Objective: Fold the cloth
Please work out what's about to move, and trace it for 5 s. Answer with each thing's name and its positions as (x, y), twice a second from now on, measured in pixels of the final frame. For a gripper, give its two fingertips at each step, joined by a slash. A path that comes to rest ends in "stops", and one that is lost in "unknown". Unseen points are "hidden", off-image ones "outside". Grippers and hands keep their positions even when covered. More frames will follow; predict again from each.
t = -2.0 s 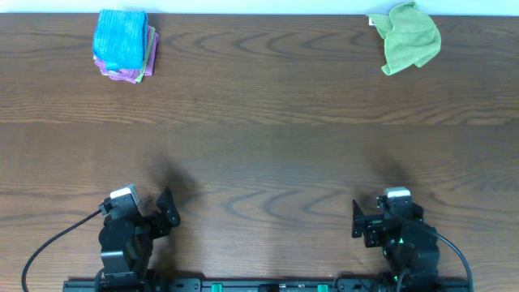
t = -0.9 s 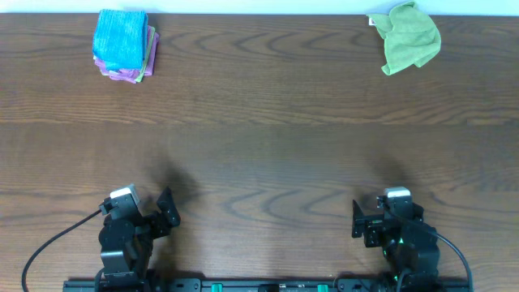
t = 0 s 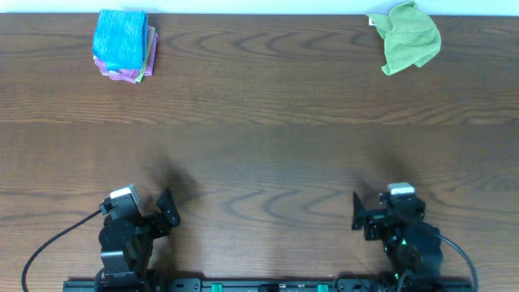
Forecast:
green cloth: (409, 38) (409, 38) (409, 38) (409, 38) (409, 38) (402, 35) (372, 58) (326, 99) (289, 131) stops
robot's right gripper: (355, 194)/(397, 189) (382, 153)/(407, 165) (398, 80)/(425, 100) (400, 33)/(431, 47) (393, 44)/(419, 56) (402, 48)/(402, 48) (355, 16)/(355, 16) (254, 67)/(254, 67) (334, 77)/(375, 80) (280, 150)/(298, 136) (288, 170)/(309, 152)

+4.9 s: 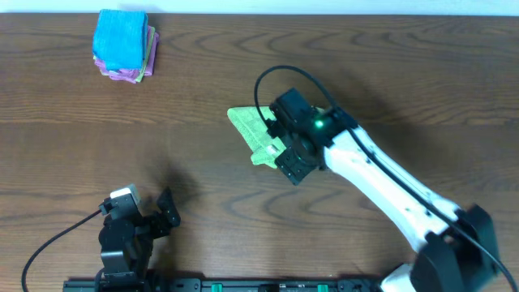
green cloth: (289, 131) (289, 131) (289, 131) (289, 131) (289, 127) (316, 119) (325, 118) stops
robot's right gripper: (289, 170)/(311, 150) (277, 175)/(294, 154) (274, 167)/(281, 157) (279, 161)/(279, 161) (285, 118)/(285, 118) (370, 61)/(410, 57) (313, 99)/(313, 99) (297, 94)/(314, 87) (308, 96)/(323, 90) (312, 95)/(312, 95) (300, 91)/(300, 91)

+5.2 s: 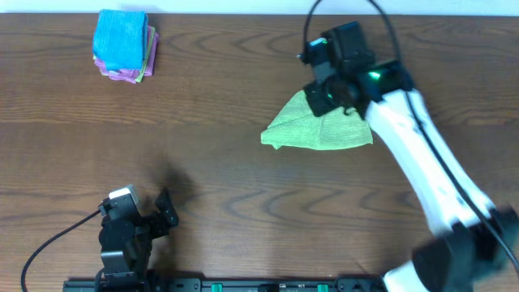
green cloth: (325, 118) (325, 118) (325, 118) (325, 118) (325, 118) (325, 118) (325, 118) (325, 118) (325, 118) (312, 137) (299, 156)
robot's left gripper: (131, 198)/(166, 190) (156, 197)/(182, 188) (186, 181)/(194, 181) (220, 184)/(231, 177) (234, 146)/(252, 136) (257, 144)/(275, 137) (259, 142)/(272, 137) (264, 143)/(273, 139) (266, 139)/(266, 139) (261, 186)/(262, 185) (253, 197)/(254, 197)
robot's right gripper: (318, 95)/(318, 95) (348, 172)/(348, 172) (332, 197)/(372, 181) (330, 200)/(366, 184) (331, 197)/(364, 182) (331, 192)/(362, 178) (332, 192)/(362, 178) (332, 192)/(362, 178) (332, 191)/(361, 178) (341, 183)/(372, 172) (342, 175)/(371, 167)

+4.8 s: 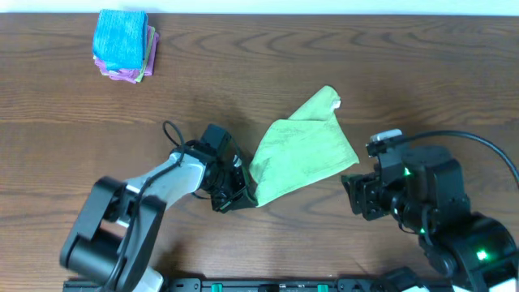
green cloth: (302, 151) (293, 165) (284, 179) (282, 182) (282, 182) (277, 179) (260, 170) (253, 166) (253, 166) (259, 172) (263, 170)
robot's left gripper: (257, 202)/(257, 202) (246, 214)/(247, 214) (234, 201)/(257, 199) (250, 162)/(257, 162) (259, 156)/(260, 156) (257, 158)/(257, 158) (230, 144)/(230, 144) (224, 142)/(225, 142) (224, 142)/(225, 142) (215, 140)/(215, 140) (211, 141)/(212, 141)
robot's right gripper: (342, 177)/(372, 169) (341, 171)/(371, 162) (354, 166)/(358, 165) (346, 182)/(346, 182) (337, 189)/(337, 189) (331, 197)/(331, 197) (315, 195)/(315, 195) (297, 170)/(297, 170) (300, 181)/(300, 181) (319, 191)/(319, 191) (326, 198)/(326, 198)

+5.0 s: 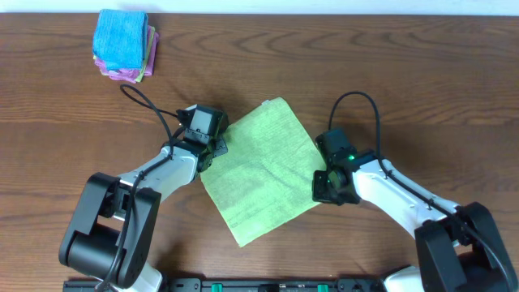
green cloth: (263, 170) (264, 171) (267, 171) (277, 172) (277, 172) (277, 172) (276, 171) (274, 169) (272, 166) (263, 170) (255, 174)
robot's left gripper: (211, 141)/(212, 141) (204, 141)/(204, 141) (202, 140)/(202, 140) (200, 154)/(216, 148) (217, 159)/(218, 159) (223, 156)/(224, 156) (221, 152)/(222, 152) (223, 141)/(223, 141) (219, 134)/(220, 134) (221, 129)/(221, 129) (215, 130)/(216, 130)
robot's right gripper: (326, 198)/(326, 198) (327, 199)/(327, 199) (328, 197)/(328, 197) (338, 191)/(338, 191) (337, 161)/(337, 161) (337, 164)/(337, 164) (337, 172)/(337, 172) (333, 180)/(333, 180) (328, 181)/(328, 181) (306, 197)/(306, 197) (289, 212)/(289, 212)

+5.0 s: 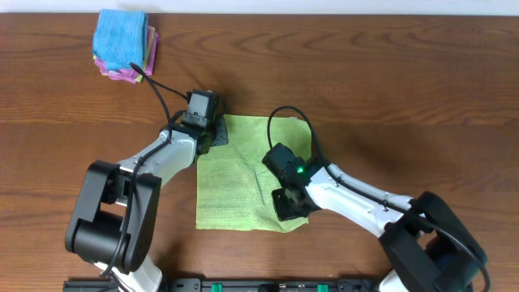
robot's left gripper: (215, 130)/(216, 130) (196, 119)/(196, 119) (177, 147)/(212, 136) (183, 160)/(207, 148) (198, 166)/(206, 161) (194, 163)/(208, 154) (200, 156)/(212, 147) (206, 140)/(214, 130) (209, 107)/(216, 101) (211, 116)/(212, 115) (224, 106)/(224, 106)
robot's right gripper: (289, 212)/(289, 212) (299, 198)/(299, 198) (319, 184)/(319, 184) (316, 187)/(316, 187) (310, 185)/(310, 185) (310, 186)/(310, 186) (310, 186)/(310, 186) (310, 185)/(310, 185) (307, 181)/(307, 181) (310, 180)/(310, 180) (317, 175)/(317, 175)

